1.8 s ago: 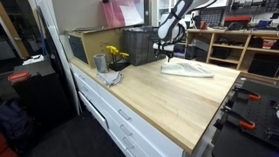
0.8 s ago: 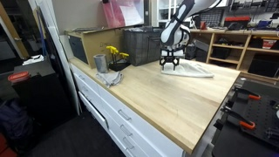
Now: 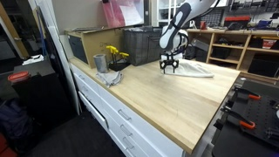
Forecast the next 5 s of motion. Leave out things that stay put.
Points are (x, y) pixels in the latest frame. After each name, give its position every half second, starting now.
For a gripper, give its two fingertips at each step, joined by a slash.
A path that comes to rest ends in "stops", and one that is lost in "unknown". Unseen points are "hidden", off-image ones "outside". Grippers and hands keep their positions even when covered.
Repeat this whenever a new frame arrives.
white patterned towel: (184, 70) (184, 70) (180, 71) (173, 75) (171, 77) (168, 79) (168, 79) (168, 79) (168, 79) (171, 78) (176, 76)
gripper: (174, 72)/(165, 73) (169, 73)/(166, 74) (164, 74)/(164, 74) (155, 82)/(155, 82) (153, 83)/(151, 84) (168, 73)/(159, 75) (179, 67)/(169, 69) (182, 69)/(172, 70) (180, 71)/(173, 73) (176, 72)/(173, 73) (184, 71)/(182, 72)

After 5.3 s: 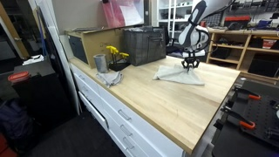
white patterned towel: (178, 75) (184, 76) (187, 78) stops
gripper: (191, 72)/(190, 72) (201, 75)/(199, 75) (208, 77)/(202, 76) (217, 68)/(203, 69) (216, 65)/(202, 67) (215, 71)/(202, 72) (212, 74)/(206, 75) (205, 71)/(205, 71) (208, 70)/(202, 71) (211, 71)/(203, 73) (206, 70)/(206, 70)

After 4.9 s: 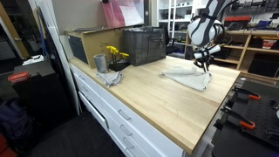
white patterned towel: (188, 78) (188, 78) (189, 78) (190, 78) (190, 78) (191, 79) (191, 79) (185, 81) (179, 83) (174, 86) (172, 89)
gripper: (208, 70)/(205, 71) (209, 70)/(205, 72) (210, 75)/(209, 75) (208, 72)/(208, 72) (200, 68)/(199, 68) (194, 68)/(194, 68) (177, 71)/(177, 72) (158, 79)/(157, 79) (149, 83)/(149, 83) (148, 81)/(148, 84) (157, 72)/(155, 76)

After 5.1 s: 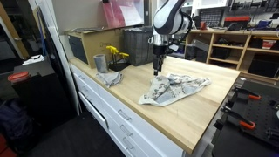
white patterned towel: (172, 89) (172, 89) (172, 89) (172, 89) (171, 89) (163, 90) (159, 92) stops
gripper: (159, 71)/(156, 75) (162, 72)/(156, 76) (158, 76)/(154, 78) (157, 75)/(157, 76) (144, 76)/(144, 76) (122, 76)/(122, 76) (118, 72)/(113, 72) (146, 74)/(137, 76) (166, 75)/(156, 77) (172, 75)/(163, 78) (172, 76)/(166, 78)

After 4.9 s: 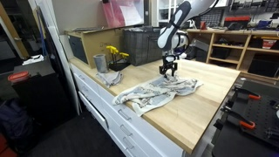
white patterned towel: (158, 92) (159, 91) (159, 88) (160, 83) stops
gripper: (173, 76)/(166, 79) (170, 77)/(169, 77) (174, 67)/(173, 67) (174, 57)/(173, 58) (177, 56)/(172, 59) (188, 63)/(178, 68) (199, 70)/(187, 73) (203, 74)/(190, 74) (199, 75)/(193, 75) (199, 72)/(199, 72) (200, 71)/(197, 71)

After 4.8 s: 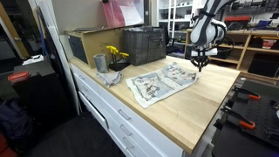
white patterned towel: (161, 83) (161, 83) (161, 83) (161, 83) (161, 83) (161, 83) (161, 83) (161, 83) (168, 82) (174, 82) (175, 82)
gripper: (200, 71)/(200, 71) (203, 72)/(195, 72) (203, 75)/(199, 75) (200, 74)/(199, 74) (200, 72)/(191, 72) (200, 74)/(192, 75) (197, 74)/(196, 74) (198, 73)/(198, 73) (211, 70)/(210, 70) (218, 68)/(217, 68) (205, 65)/(196, 67)

